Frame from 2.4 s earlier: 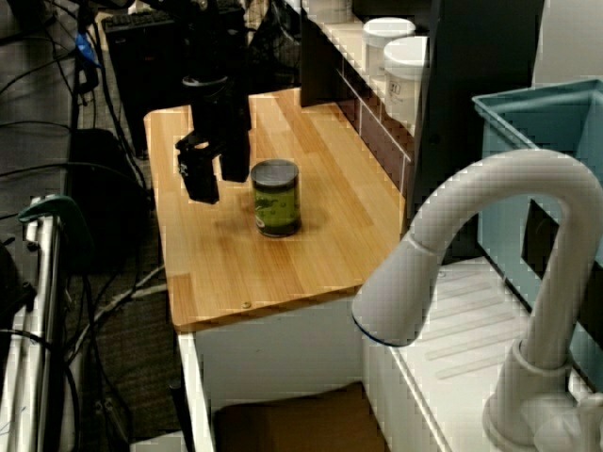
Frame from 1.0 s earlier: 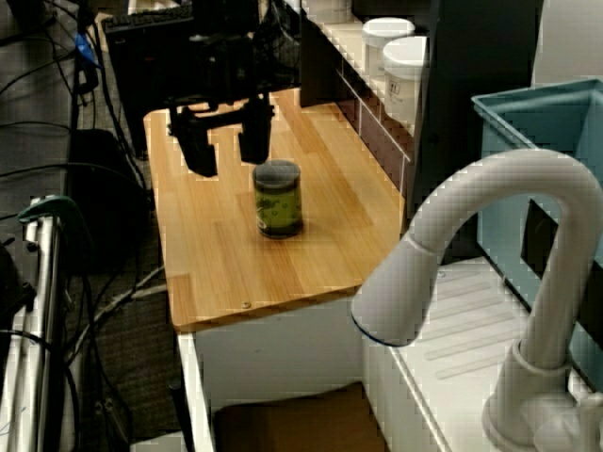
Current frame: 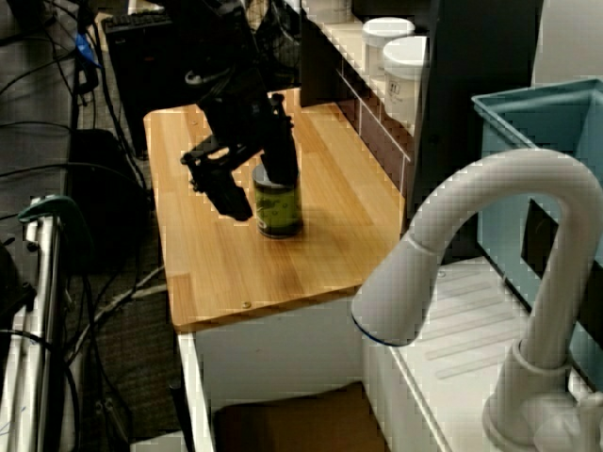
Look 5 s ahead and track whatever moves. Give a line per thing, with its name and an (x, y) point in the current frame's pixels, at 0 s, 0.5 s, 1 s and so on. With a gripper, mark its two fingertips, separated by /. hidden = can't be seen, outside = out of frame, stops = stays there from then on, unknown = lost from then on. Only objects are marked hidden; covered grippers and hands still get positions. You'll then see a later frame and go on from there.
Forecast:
green can: (278, 199) (278, 199) (278, 199) (278, 199) (275, 189) (259, 167) (243, 145) (230, 124) (221, 113) stops
black robot gripper: (243, 218)/(284, 182) (259, 226)/(302, 195) (275, 235)/(321, 209) (279, 231)/(324, 207) (267, 212)/(310, 193) (248, 188)/(291, 174) (230, 165)/(272, 155) (216, 143)/(258, 135) (208, 131)/(250, 125) (207, 132)/(248, 129) (195, 101)/(236, 98)

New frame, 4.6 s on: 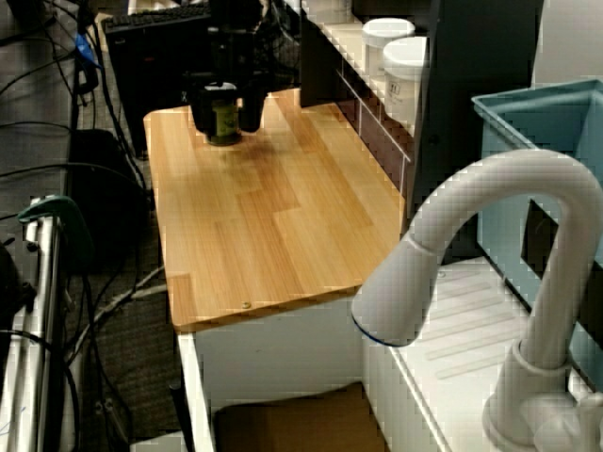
green can: (220, 113) (220, 113) (220, 113) (220, 113) (220, 113) (220, 113) (220, 113) (219, 118) (222, 141) (222, 165) (231, 183)
black robot gripper: (207, 133)/(248, 130) (194, 94)/(235, 92) (187, 63)/(229, 59) (181, 55)/(223, 51) (178, 58)/(221, 54) (183, 77)/(225, 72) (188, 100)/(230, 93) (194, 124)/(235, 116) (196, 137)/(241, 131) (191, 162)/(235, 149) (201, 187)/(243, 170)

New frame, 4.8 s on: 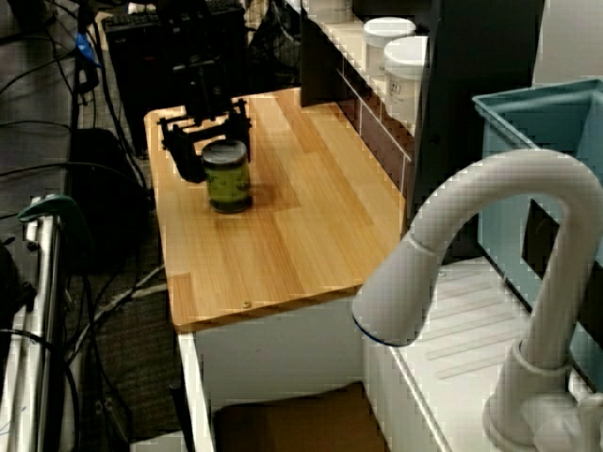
green can: (227, 176) (237, 193) (247, 211) (252, 218) (252, 218) (252, 218) (252, 218) (252, 218) (252, 218) (234, 201) (220, 178)
black robot gripper: (197, 181)/(239, 164) (206, 196)/(250, 178) (215, 212)/(260, 193) (211, 198)/(258, 180) (199, 163)/(249, 148) (193, 149)/(246, 134) (210, 215)/(264, 189) (231, 251)/(283, 225) (238, 250)/(288, 226) (221, 224)/(269, 205) (205, 196)/(252, 180)

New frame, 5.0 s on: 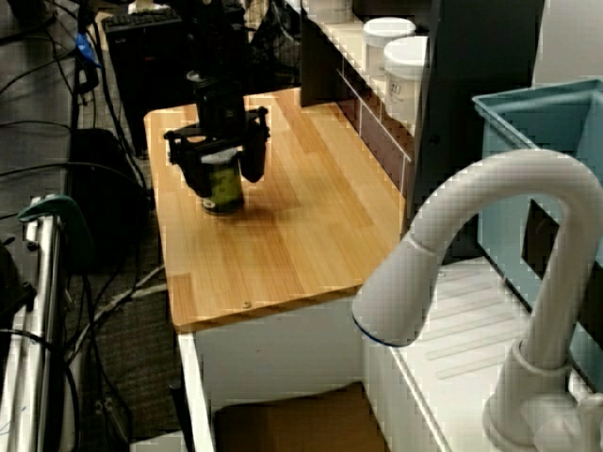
green can: (220, 178) (215, 162) (219, 137) (216, 137) (216, 137) (216, 137) (216, 137) (217, 137) (220, 137) (227, 138) (252, 143)
black robot gripper: (205, 196)/(252, 180) (201, 166)/(246, 151) (205, 137)/(247, 124) (204, 136)/(245, 124) (205, 133)/(246, 121) (187, 130)/(224, 116) (169, 128)/(203, 111) (166, 137)/(195, 118) (173, 154)/(196, 132) (187, 167)/(204, 143) (220, 167)/(234, 143)

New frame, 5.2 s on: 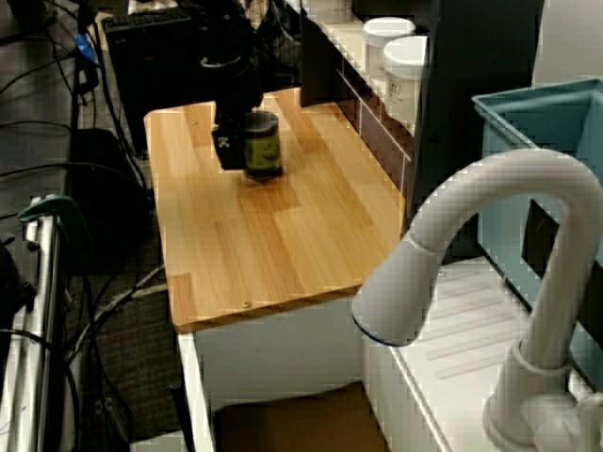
green can: (261, 145) (286, 146) (289, 146) (292, 146) (292, 146) (292, 146) (292, 146) (292, 146) (292, 146) (277, 147) (253, 150)
black robot gripper: (234, 168)/(245, 144) (257, 167)/(268, 144) (253, 154)/(263, 133) (249, 141)/(260, 121) (252, 123)/(263, 105) (281, 113)/(288, 92) (309, 123)/(313, 103) (324, 131)/(325, 110) (330, 142)/(329, 120) (309, 145)/(310, 123) (273, 144)/(279, 125)

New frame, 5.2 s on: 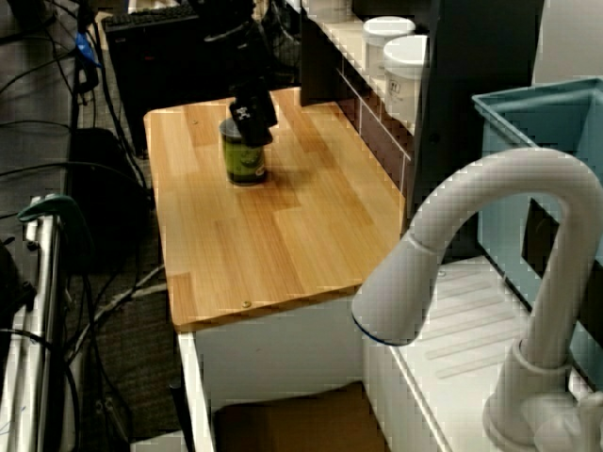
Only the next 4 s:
green can: (243, 151) (230, 151) (215, 152) (201, 152) (198, 151) stops
black robot gripper: (259, 144)/(267, 125) (244, 143)/(253, 125) (228, 144)/(238, 127) (215, 143)/(227, 127) (222, 131)/(235, 116) (225, 119)/(240, 106) (209, 109)/(227, 97) (193, 100)/(215, 88) (184, 94)/(207, 83)

